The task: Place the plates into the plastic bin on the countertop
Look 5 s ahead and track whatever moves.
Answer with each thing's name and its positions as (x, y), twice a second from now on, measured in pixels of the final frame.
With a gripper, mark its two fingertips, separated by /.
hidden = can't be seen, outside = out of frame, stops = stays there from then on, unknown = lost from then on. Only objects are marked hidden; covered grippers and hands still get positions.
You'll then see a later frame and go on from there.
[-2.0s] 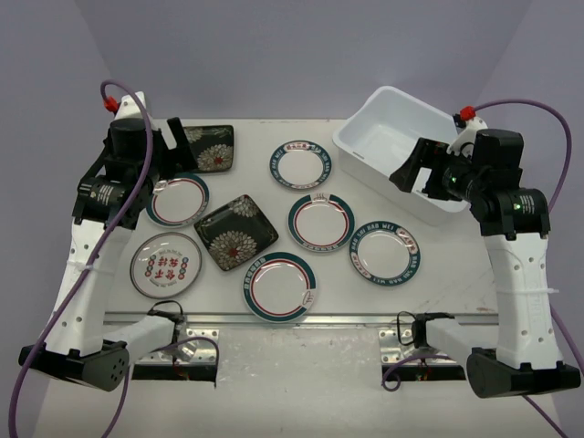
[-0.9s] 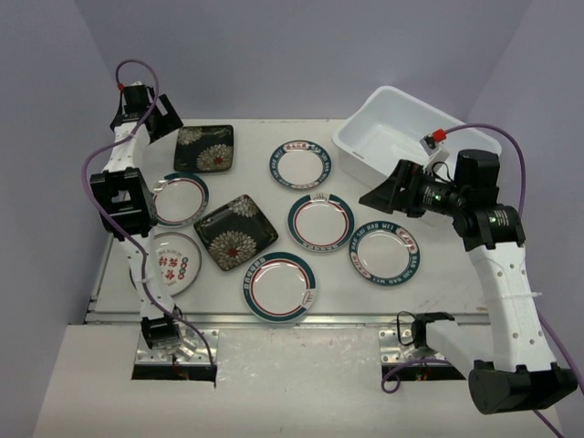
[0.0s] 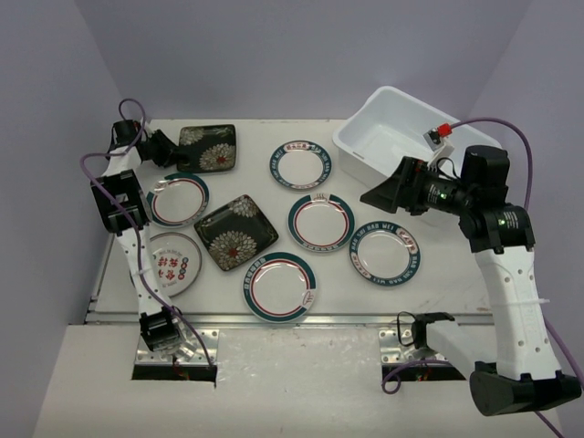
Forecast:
black square floral plate: (206, 148) (211, 146) (231, 127) (285, 143) (301, 155) (330, 148) (391, 122) (392, 133) (386, 150) (387, 155) (388, 156)
robot's left gripper: (185, 157)/(188, 154) (191, 155)/(192, 155) (208, 134)/(208, 133) (256, 147)/(256, 147) (271, 161)/(272, 160) (226, 152)/(252, 138) (206, 225)/(236, 214) (203, 229)/(233, 220) (201, 233)/(231, 226) (200, 241)/(231, 233) (200, 260)/(228, 244)
robot's right gripper: (363, 196)/(383, 198) (364, 200)/(383, 202) (358, 189)/(378, 195) (343, 149)/(359, 159) (324, 171)/(325, 172) (378, 154)/(378, 155) (408, 133)/(408, 134) (400, 146)/(401, 147) (391, 146)/(405, 157) (383, 133)/(405, 151) (342, 135)/(367, 138)

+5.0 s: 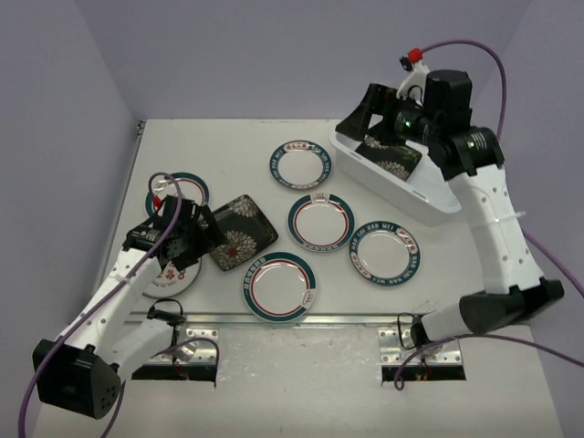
black square floral plate: (236, 233) (236, 233) (236, 233) (248, 219) (245, 224) (257, 208) (287, 184) (371, 126) (398, 115) (385, 131) (384, 141)
robot's left gripper: (199, 259)/(227, 243) (208, 265)/(233, 246) (215, 263)/(227, 253) (228, 241)/(228, 240) (224, 238)/(225, 238) (233, 223)/(233, 222) (258, 200)/(258, 200) (241, 141)/(259, 128) (235, 189)/(257, 175) (236, 203)/(258, 191) (236, 214)/(258, 203)
robot's right gripper: (341, 127)/(367, 131) (339, 194)/(356, 195) (340, 197)/(359, 197) (343, 198)/(362, 199) (341, 197)/(362, 199) (326, 194)/(345, 202) (317, 194)/(317, 195) (376, 147)/(376, 147) (414, 131)/(414, 131) (401, 140)/(401, 140) (398, 145)/(400, 145)

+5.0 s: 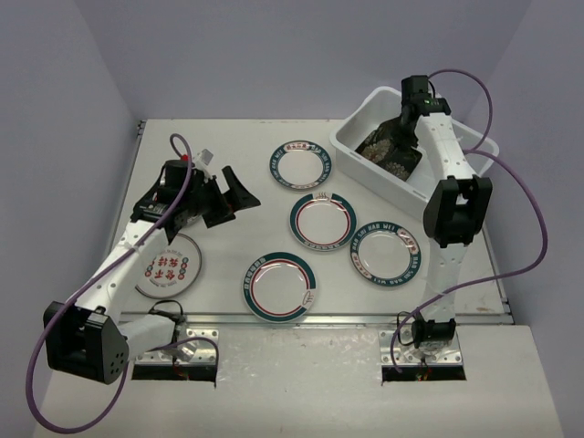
black square floral plate: (384, 141) (388, 151) stops
round plate with green and red rim: (279, 287) (279, 287) (279, 287) (279, 287) (286, 287) (283, 270) (293, 254) (306, 237) (378, 139) (391, 131) (387, 149)
robot's left gripper: (236, 214)/(258, 203) (235, 219)/(257, 209) (233, 232)/(255, 222) (232, 256)/(256, 246) (251, 277)/(265, 271) (255, 268)/(255, 268) (260, 249)/(260, 249) (270, 230)/(270, 230) (235, 209)/(260, 197) (231, 239)/(256, 227) (235, 243)/(261, 233)
robot's right gripper: (398, 145)/(400, 145) (397, 149)/(407, 154) (383, 157)/(406, 167) (367, 120)/(397, 130) (333, 206)/(344, 206) (339, 217)/(350, 212) (331, 230)/(345, 234) (330, 235)/(332, 237) (384, 155)/(384, 155) (410, 134)/(410, 134) (396, 159)/(397, 160)

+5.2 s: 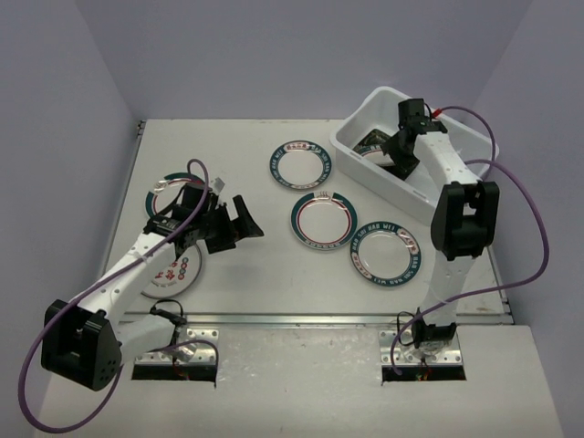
round plate with green and red rim: (324, 220) (324, 220) (324, 220) (324, 220) (323, 218) (311, 208) (357, 173) (402, 137) (389, 151) (387, 157) (387, 157)
robot's left gripper: (237, 244)/(262, 234) (239, 251)/(265, 242) (261, 237)/(283, 227) (290, 222)/(298, 218) (295, 222)/(295, 222) (280, 210)/(280, 210) (259, 201)/(282, 191) (239, 231)/(264, 221) (238, 236)/(263, 227) (245, 241)/(269, 233) (309, 259)/(332, 254)
robot's right gripper: (388, 155)/(398, 167) (382, 165)/(402, 185) (359, 130)/(379, 147) (347, 174)/(359, 187) (350, 174)/(362, 185) (341, 200)/(355, 208) (359, 196)/(359, 196) (414, 148)/(414, 148) (400, 152)/(406, 165) (391, 150)/(409, 175) (393, 125)/(418, 145)

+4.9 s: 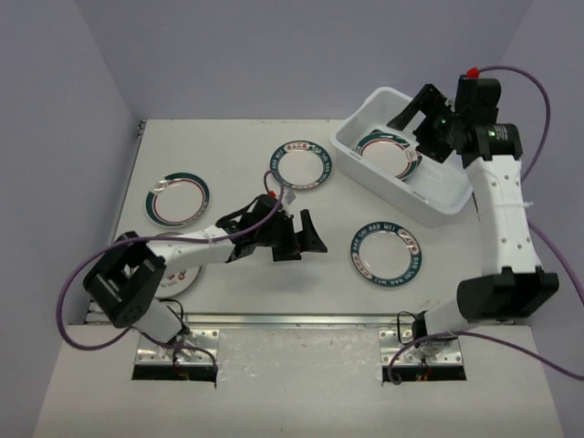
round plate with lettered green rim: (386, 254) (386, 253) (377, 249) (329, 214) (305, 188) (307, 195) (312, 193) (343, 159) (400, 130) (391, 154) (385, 155)
robot's left gripper: (301, 256)/(324, 251) (345, 251)/(362, 246) (358, 249)/(358, 249) (290, 205)/(290, 205) (274, 197)/(274, 197) (274, 201)/(274, 201) (277, 201)/(277, 201) (245, 194)/(267, 182) (235, 227)/(258, 216) (236, 229)/(259, 219) (237, 237)/(260, 227)
robot's right gripper: (392, 123)/(416, 146) (371, 178)/(391, 193) (369, 176)/(387, 190) (365, 185)/(385, 194) (339, 195)/(352, 204) (357, 167)/(370, 181) (339, 195)/(339, 195) (396, 159)/(396, 159) (417, 142)/(417, 142) (409, 166)/(410, 168) (391, 160)/(403, 178)

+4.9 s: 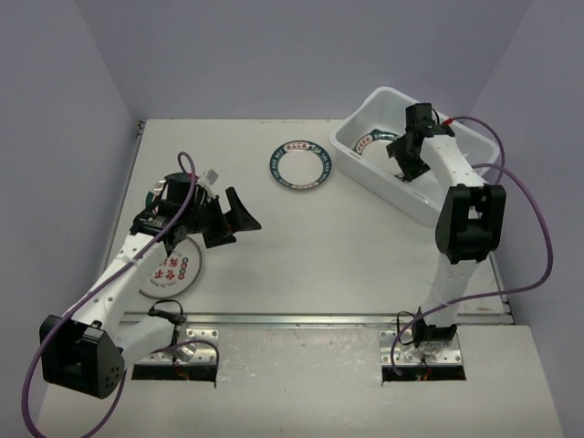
small round plate with lettered green rim: (300, 164) (300, 164) (300, 164) (300, 164) (302, 162) (296, 176) (297, 185) (380, 152) (398, 141) (390, 148) (383, 156)
robot's left gripper: (237, 237)/(259, 227) (241, 230)/(263, 220) (254, 196)/(272, 177) (270, 175)/(283, 160) (278, 171)/(278, 171) (262, 180)/(262, 180) (264, 190)/(265, 189) (206, 194)/(232, 177) (204, 232)/(231, 219) (205, 242)/(232, 230) (205, 252)/(233, 240)
robot's right gripper: (393, 158)/(405, 176) (380, 130)/(398, 155) (368, 155)/(384, 172) (356, 186)/(365, 201) (356, 177)/(366, 187) (344, 154)/(360, 163) (324, 180)/(324, 180) (402, 162)/(402, 162) (416, 158)/(416, 158) (405, 160)/(406, 161) (391, 138)/(403, 166)

